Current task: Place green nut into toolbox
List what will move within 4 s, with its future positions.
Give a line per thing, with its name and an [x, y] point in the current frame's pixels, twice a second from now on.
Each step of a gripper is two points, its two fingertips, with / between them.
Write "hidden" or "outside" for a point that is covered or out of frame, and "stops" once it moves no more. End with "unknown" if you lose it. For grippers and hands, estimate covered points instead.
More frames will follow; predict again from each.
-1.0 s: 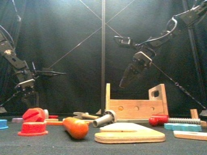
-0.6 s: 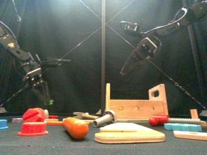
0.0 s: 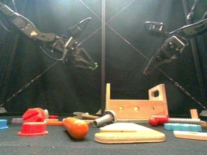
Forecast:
green nut: [94, 67] [115, 78] [114, 100] hidden hidden hidden hidden hidden hidden
left gripper: [91, 69]/[96, 65] [114, 80]/[119, 77] [114, 84]/[121, 81] [113, 84]/[120, 81] [113, 84]/[119, 81] [113, 83]/[120, 79] [113, 81]/[120, 76] [109, 79]/[116, 74] [104, 78]/[110, 73]
right gripper: [144, 73]/[146, 74] [147, 77]/[150, 78] stops

